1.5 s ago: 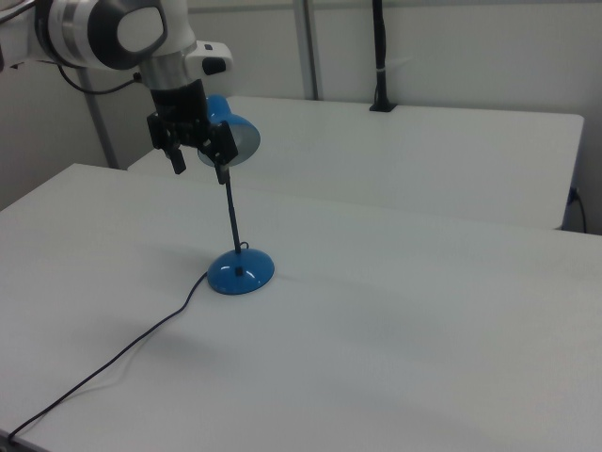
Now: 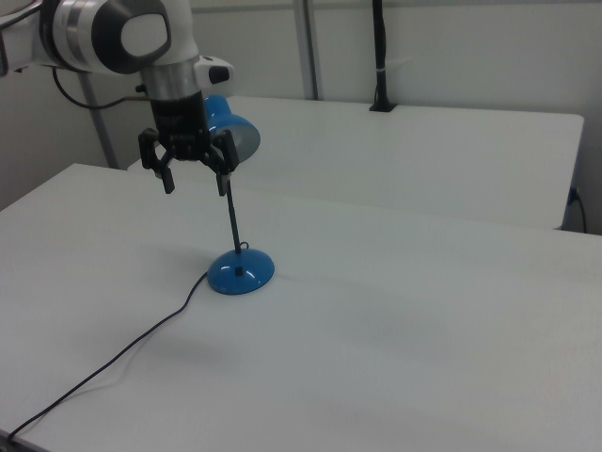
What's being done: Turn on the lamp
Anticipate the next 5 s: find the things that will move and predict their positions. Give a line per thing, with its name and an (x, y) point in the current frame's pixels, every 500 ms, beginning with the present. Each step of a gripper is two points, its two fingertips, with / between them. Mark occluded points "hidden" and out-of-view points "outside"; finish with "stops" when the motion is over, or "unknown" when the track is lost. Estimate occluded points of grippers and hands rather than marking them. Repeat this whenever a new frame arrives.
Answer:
gripper: (223, 193)/(174, 192) (251, 241)/(205, 242) (253, 269)/(240, 266) (237, 262)/(236, 262) (238, 265)/(238, 265) (241, 264)/(241, 264) (241, 264)/(241, 264) (241, 264)/(241, 264) (241, 265)/(241, 265) (239, 275)/(238, 275) (218, 278)/(214, 276)

